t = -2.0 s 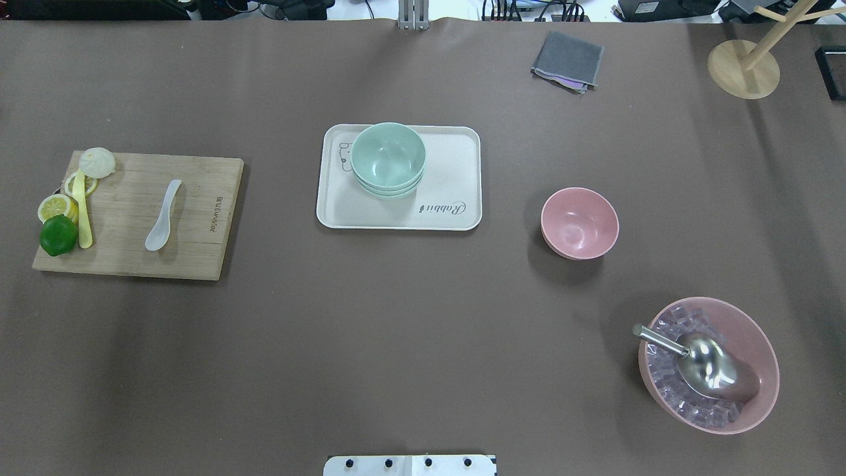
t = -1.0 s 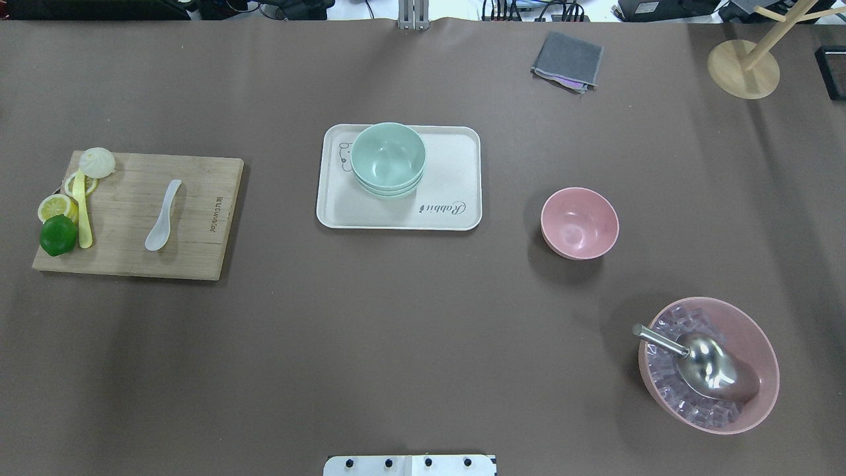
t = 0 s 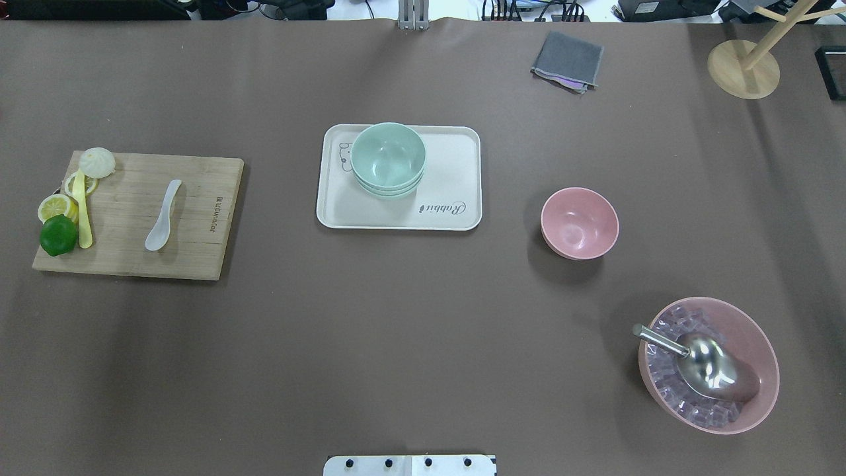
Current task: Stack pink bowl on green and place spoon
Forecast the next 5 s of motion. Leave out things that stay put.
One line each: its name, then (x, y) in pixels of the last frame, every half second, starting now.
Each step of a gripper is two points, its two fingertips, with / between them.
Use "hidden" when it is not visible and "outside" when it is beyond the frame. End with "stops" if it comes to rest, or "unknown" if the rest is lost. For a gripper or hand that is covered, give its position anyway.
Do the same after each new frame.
robot's left gripper: outside outside outside outside outside outside outside outside outside outside (6, 109)/(49, 110)
robot's right gripper: outside outside outside outside outside outside (842, 145)/outside (769, 117)/(812, 119) (691, 117)/(734, 118) (610, 151)/(652, 154) (585, 183)/(626, 187)

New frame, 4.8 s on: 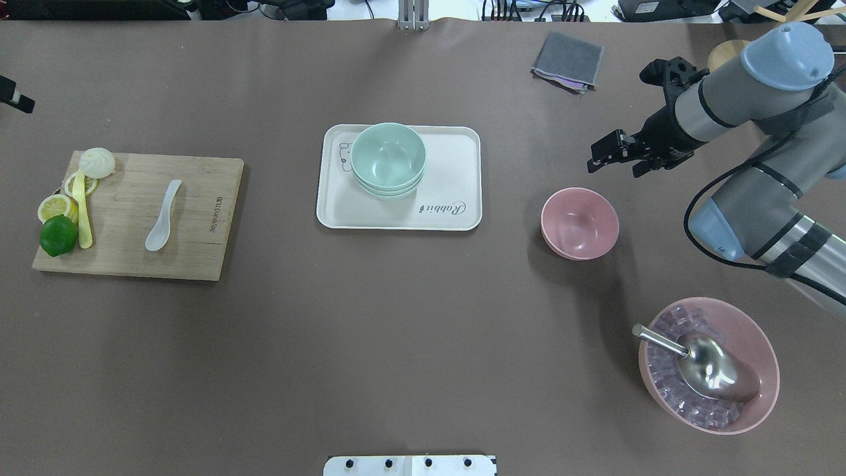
small pink bowl: (579, 223) (579, 223) (579, 222) (580, 201) (581, 180) (578, 165) (564, 149) (556, 140) stops
robot's left gripper: outside/(29, 107) (21, 111)/(63, 112) (27, 110)/(69, 110) (61, 117)/(103, 116) (107, 132)/(151, 133) (130, 151)/(174, 153) (137, 175)/(176, 179) (152, 197)/(183, 200) (162, 206)/(188, 209) (158, 208)/(183, 210) (161, 206)/(178, 207)
robot's right gripper: (591, 170)/(632, 174) (582, 201)/(623, 204) (596, 216)/(617, 218) (607, 214)/(609, 214) (614, 184)/(615, 185) (608, 166)/(609, 167) (593, 152)/(595, 152) stops

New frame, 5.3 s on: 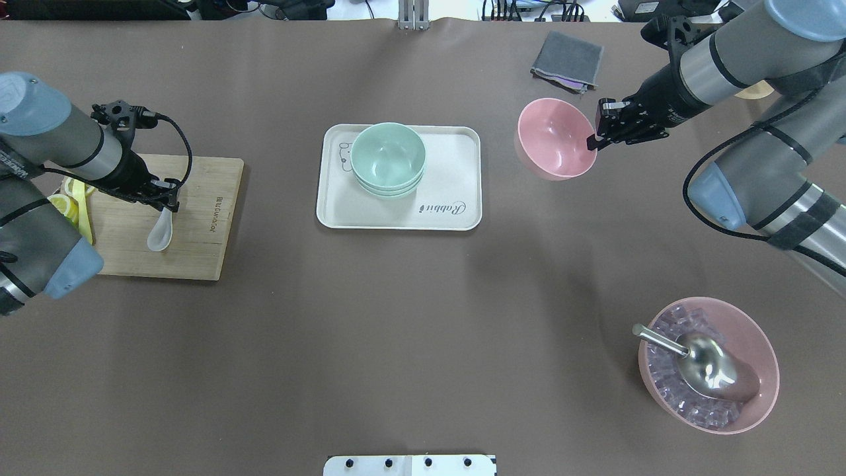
small pink bowl: (555, 139) (556, 138) (557, 137) (558, 137) (558, 135) (549, 129) (540, 124) (524, 118) (499, 114) (448, 108) (399, 103)
robot's right gripper: (589, 147)/(591, 147) (590, 146)/(592, 146) (591, 144)/(592, 145) (591, 145)/(593, 145) (593, 145)/(595, 146) (585, 140)/(586, 141) (575, 134)/(576, 135) (565, 131)/(567, 131) (539, 128)/(541, 129) (488, 123)/(489, 124) (434, 116)/(436, 117)

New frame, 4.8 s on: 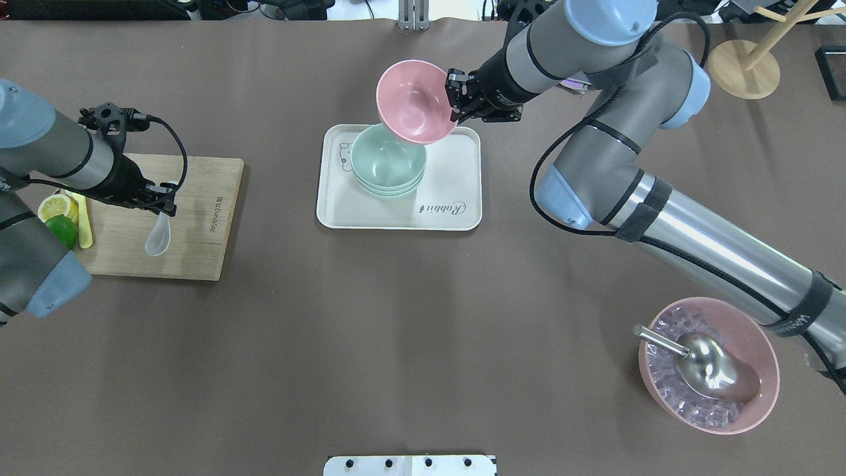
small pink bowl: (418, 102) (384, 107) (378, 120) (381, 130) (383, 139) (385, 147) stops
white soup spoon: (160, 225) (161, 225) (161, 225) (162, 225) (162, 225) (162, 225) (164, 223) (234, 189) (328, 154) (364, 141) (386, 137)
robot's left gripper: (164, 209)/(172, 210) (165, 209)/(173, 210) (165, 209)/(173, 210) (166, 210)/(174, 210) (165, 211)/(173, 211) (164, 211)/(172, 211) (168, 208)/(176, 209) (238, 171)/(246, 170) (330, 140)/(338, 138) (375, 122)/(383, 121) (377, 118)/(387, 116)
robot's right gripper: (455, 118)/(457, 118) (419, 124)/(421, 125) (416, 138)/(418, 139) (421, 148)/(422, 149) (418, 156)/(419, 158) (417, 159)/(420, 160) (413, 149)/(447, 167) (435, 124)/(478, 150) (467, 130)/(509, 155) (486, 132)/(528, 157) (502, 135)/(544, 159)

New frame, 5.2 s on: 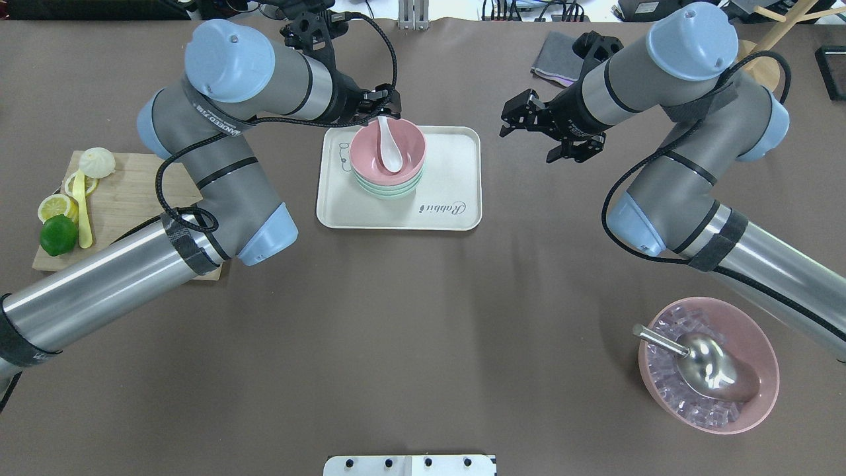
robot's left gripper: (369, 119)/(394, 114) (335, 126)/(380, 116) (220, 106)/(267, 105) (59, 81)/(115, 92) outside/(5, 104) outside outside outside stops
robot's right gripper: (505, 134)/(547, 158) (541, 118)/(583, 143) (643, 96)/(694, 108) (793, 122)/outside outside outside outside outside stops

